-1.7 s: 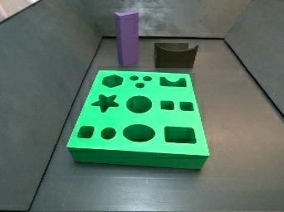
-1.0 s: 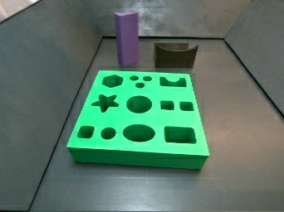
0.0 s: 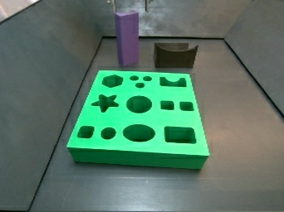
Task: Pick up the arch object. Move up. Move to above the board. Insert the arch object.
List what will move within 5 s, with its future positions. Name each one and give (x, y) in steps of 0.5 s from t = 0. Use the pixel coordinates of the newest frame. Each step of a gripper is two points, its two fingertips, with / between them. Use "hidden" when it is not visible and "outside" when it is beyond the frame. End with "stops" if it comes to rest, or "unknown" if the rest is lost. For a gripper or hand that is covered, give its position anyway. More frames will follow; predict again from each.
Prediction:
purple arch block: (127, 38) (128, 38) (128, 38) (129, 38) (129, 38) (129, 38) (129, 38) (129, 37) (129, 31) (127, 17) (124, 5)
gripper: (146, 12)/(118, 14) (141, 13)/(113, 15) (143, 13)/(114, 16) (147, 19)/(121, 23) (144, 23)/(120, 28) (136, 28)/(125, 31) (135, 28)/(125, 31) (135, 27)/(125, 29) (136, 23)/(126, 26) (135, 6)/(123, 8) outside

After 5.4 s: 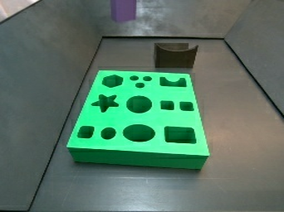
purple arch block: (123, 0) (122, 0) (125, 0) (128, 0) (136, 7) (147, 15) (156, 24) (164, 32) (172, 41) (176, 44) (183, 42)
gripper: outside outside outside outside outside outside (171, 17)/(152, 15) (177, 35)/(159, 34) (186, 29)/(167, 27) (189, 33)/(170, 32) (196, 31)/(177, 30)

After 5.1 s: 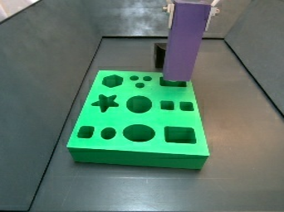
purple arch block: (185, 42) (185, 50) (185, 51) (184, 50) (183, 50) (182, 50) (183, 50) (183, 50) (180, 50) (183, 52) (183, 63)
gripper: (197, 30)/(178, 29) (198, 39)/(179, 38) (197, 40)/(179, 40) (197, 40)/(178, 39) (195, 40)/(176, 39) (194, 40)/(176, 39) (196, 40)/(177, 38) (195, 40)/(177, 38) (192, 40)/(173, 38) (197, 42)/(178, 40) (193, 58)/(176, 56)

